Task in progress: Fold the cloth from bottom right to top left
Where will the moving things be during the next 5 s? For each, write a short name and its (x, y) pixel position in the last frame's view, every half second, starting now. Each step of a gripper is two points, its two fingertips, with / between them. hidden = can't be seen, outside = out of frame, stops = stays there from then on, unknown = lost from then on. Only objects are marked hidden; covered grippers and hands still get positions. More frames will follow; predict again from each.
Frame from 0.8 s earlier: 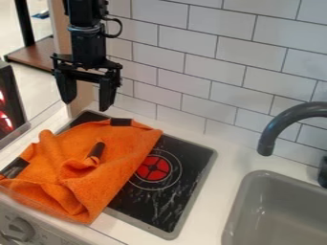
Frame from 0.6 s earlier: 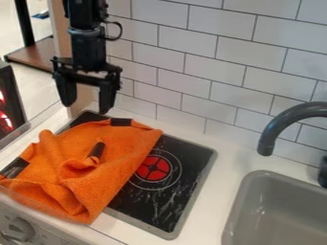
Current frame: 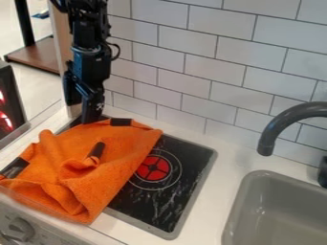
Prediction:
orange cloth: (80, 166) (80, 166) (80, 166) (80, 166) (80, 165) (79, 163) (81, 160) (77, 166) (71, 174) (68, 173) (69, 170)
black robot gripper: (72, 105)/(88, 123) (99, 110)/(102, 130) (109, 111)/(109, 130) (113, 114)/(111, 130) (112, 120)/(110, 128) (109, 121)/(108, 124) (102, 110)/(100, 113) (86, 124)/(84, 128) (72, 154)/(69, 159) (72, 167)/(69, 171) (75, 161)/(69, 171)

